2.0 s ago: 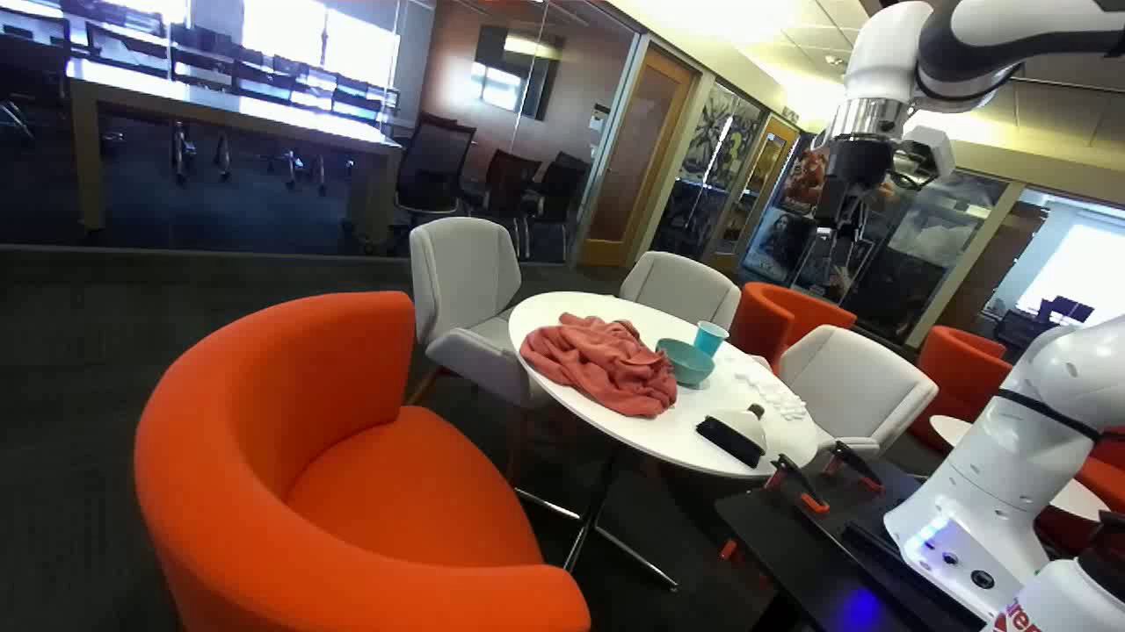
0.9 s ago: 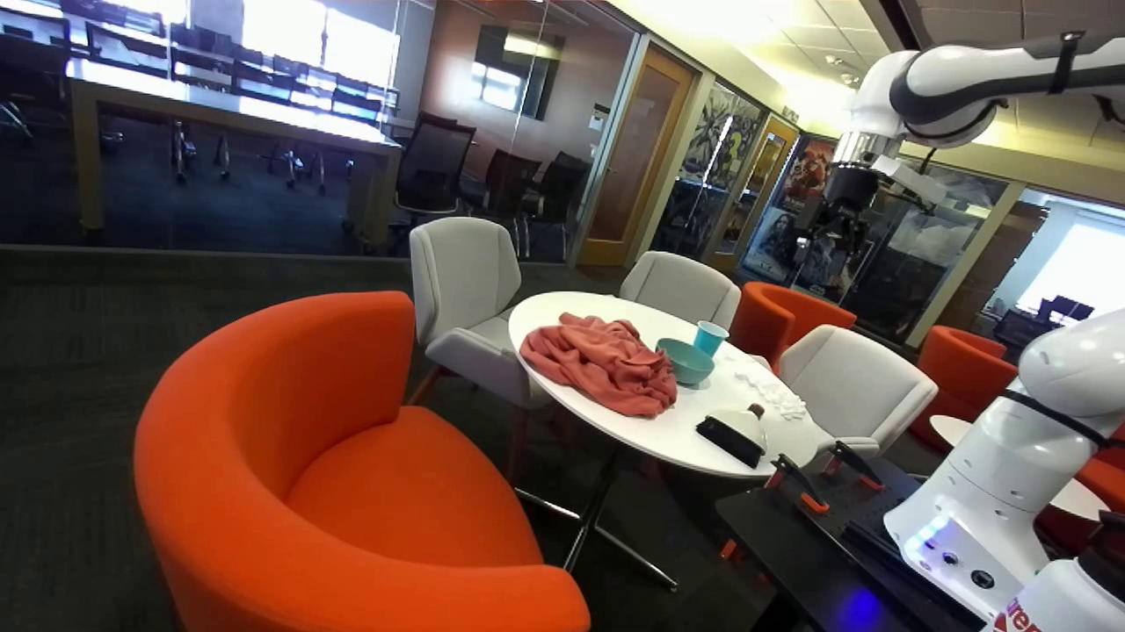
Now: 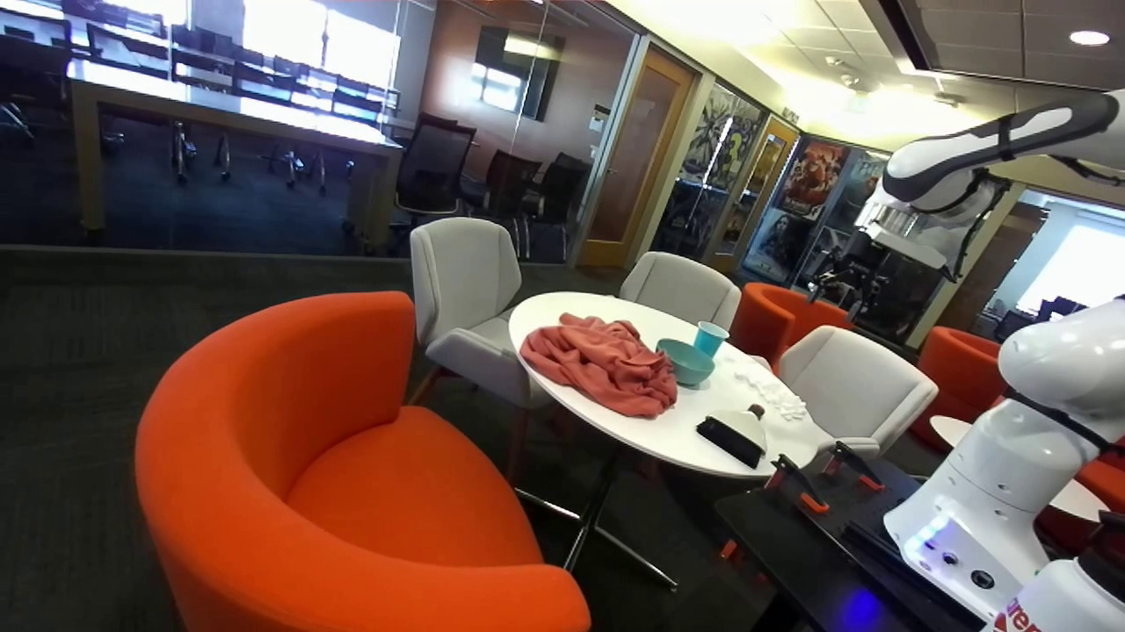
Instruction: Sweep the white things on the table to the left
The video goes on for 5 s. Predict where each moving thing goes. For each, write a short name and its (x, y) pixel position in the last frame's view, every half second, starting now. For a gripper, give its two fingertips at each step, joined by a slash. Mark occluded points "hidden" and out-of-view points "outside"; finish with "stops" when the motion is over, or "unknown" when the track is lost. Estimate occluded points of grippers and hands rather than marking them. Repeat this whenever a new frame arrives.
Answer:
gripper: (845, 319)/(809, 303) (840, 318)/(804, 298) (811, 347)/(779, 326) (784, 368)/(755, 348) (800, 381)/(764, 367) (798, 383)/(763, 369) (786, 402)/(751, 386) (777, 417)/(744, 400) (774, 423)/(740, 406) (768, 426)/(737, 411) (759, 427)/(737, 416)

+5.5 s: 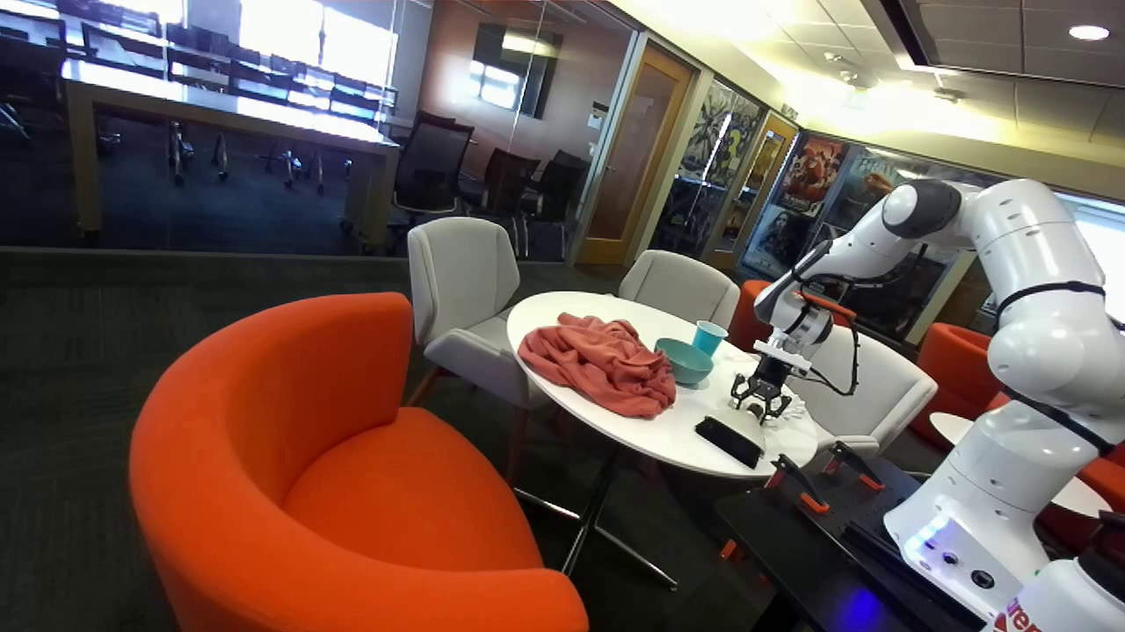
white hand brush with black bristles: (737, 432) (737, 432) (737, 434) (756, 420) (777, 402) (795, 387) (799, 380) (801, 365) (803, 348) (807, 347) (814, 339)
gripper: (759, 428)/(736, 416) (752, 425)/(738, 418) (753, 425)/(739, 418) (774, 406)/(760, 400) (797, 389)/(781, 382) (822, 376)/(807, 370) (834, 373)/(820, 366) (823, 364)/(812, 357) (843, 354)/(837, 347) (847, 355)/(843, 348) (848, 350)/(848, 345)

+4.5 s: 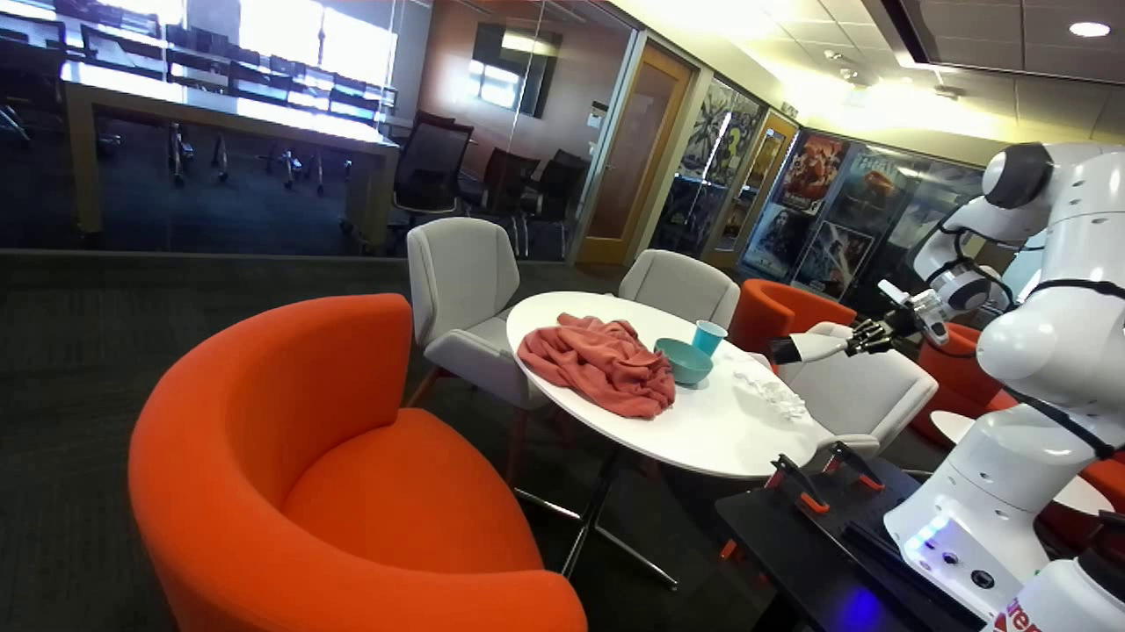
white hand brush with black bristles: (807, 348) (814, 339) (819, 335) (822, 338) (826, 340) (820, 348) (815, 354) (808, 365) (807, 370) (804, 378) (797, 392)
gripper: (847, 355)/(842, 348) (849, 349)/(849, 344) (853, 347)/(855, 344) (859, 354)/(865, 351) (848, 353)/(857, 353) (842, 357)/(853, 359) (837, 365)/(847, 369) (826, 377)/(837, 383) (823, 376)/(835, 383) (822, 379)/(834, 387) (815, 395)/(828, 403)

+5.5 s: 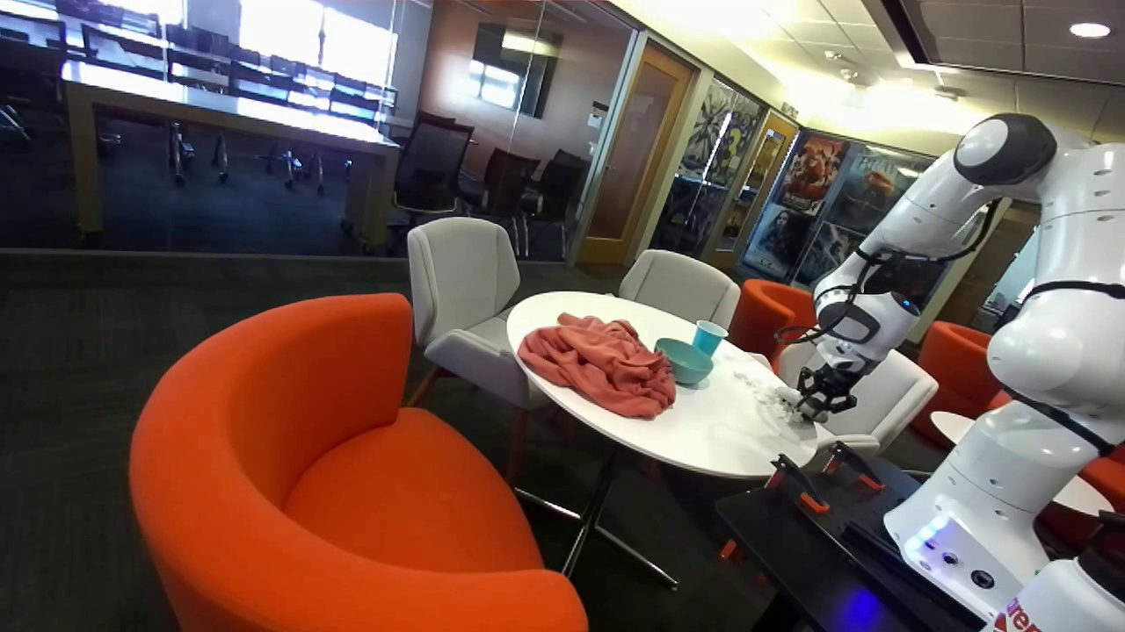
white hand brush with black bristles: (789, 404) (779, 411) (775, 418) (791, 373) (802, 336) (781, 353) (764, 367) (756, 375) (754, 388) (753, 404) (751, 404)
pile of small white pieces: (772, 395) (764, 403) (756, 411) (755, 412) (754, 413) (754, 413) (754, 413) (754, 414) (753, 416) stops
gripper: (801, 408)/(815, 416) (782, 413)/(797, 421) (780, 416)/(796, 423) (806, 360)/(821, 367) (815, 332)/(828, 339) (794, 352)/(806, 359) (782, 365)/(793, 370) (773, 379)/(785, 384) (771, 405)/(784, 410) (775, 420)/(789, 425) (768, 419)/(783, 424)

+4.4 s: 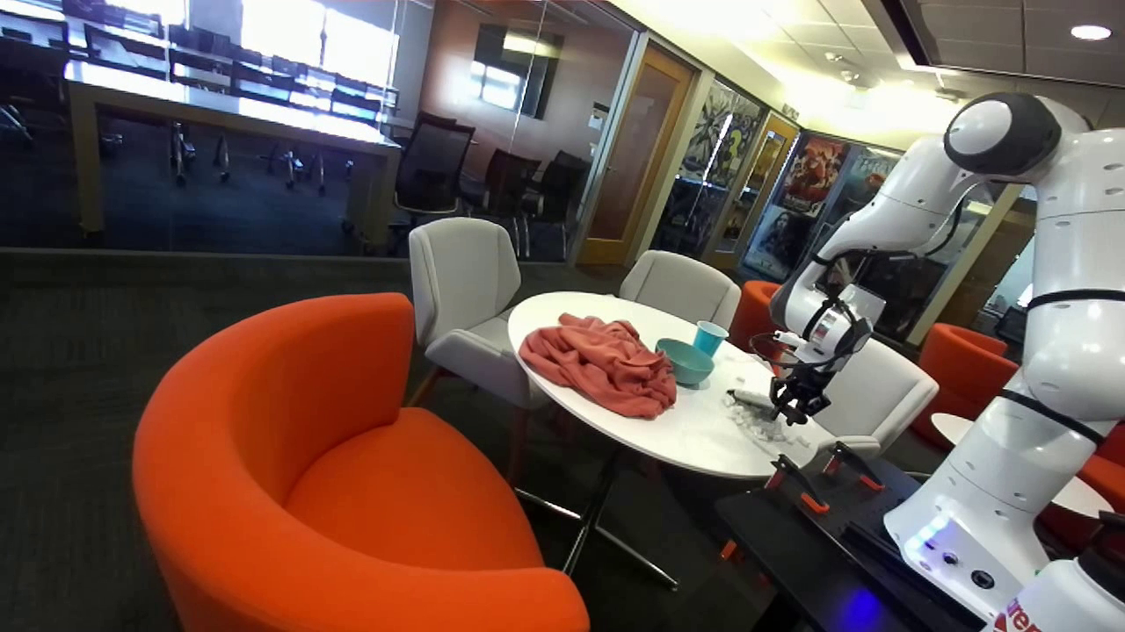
white hand brush with black bristles: (754, 402) (748, 408) (765, 388) (791, 343) (789, 329) (779, 350) (764, 362) (758, 372) (764, 381) (769, 391) (769, 397)
gripper: (775, 418)/(789, 423) (770, 423)/(784, 427) (783, 386)/(798, 391) (808, 340)/(823, 346) (805, 326)/(817, 333) (794, 347)/(807, 353) (782, 359)/(795, 363) (771, 365)/(783, 368) (781, 379)/(794, 380) (795, 388)/(809, 389) (791, 401)/(805, 403)

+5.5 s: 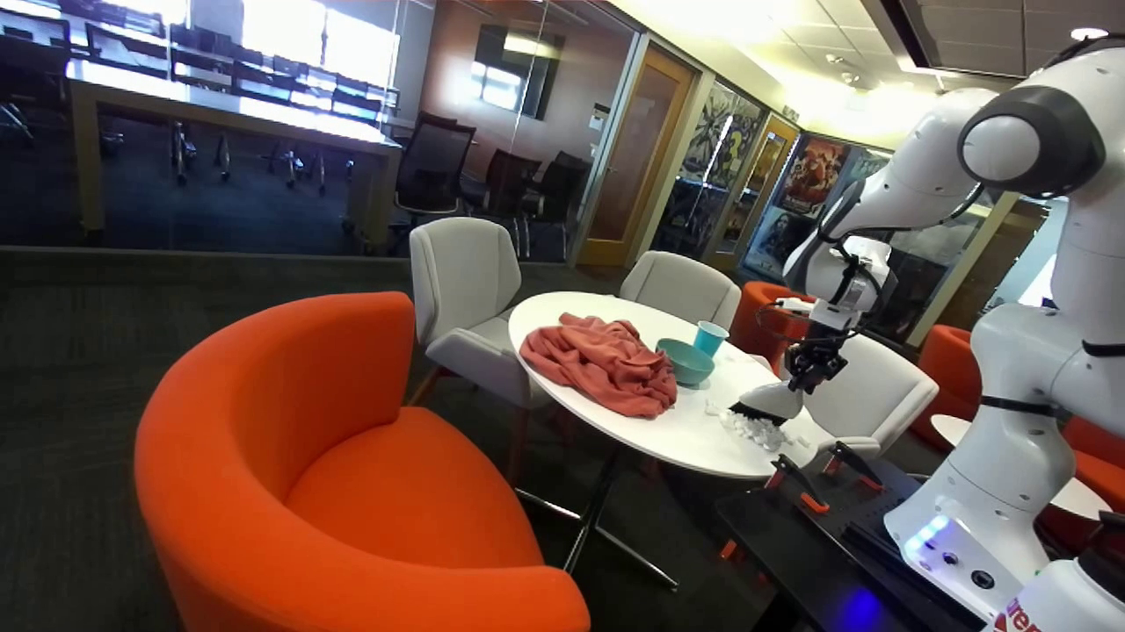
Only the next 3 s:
white hand brush with black bristles: (768, 402) (793, 349) (803, 320) (785, 350) (769, 377) (761, 383) (763, 386)
gripper: (793, 389)/(807, 391) (813, 345)/(828, 347) (817, 320)/(832, 324) (793, 334)/(805, 341) (783, 380)/(795, 385) (767, 393)/(783, 399) (769, 381)/(799, 391)

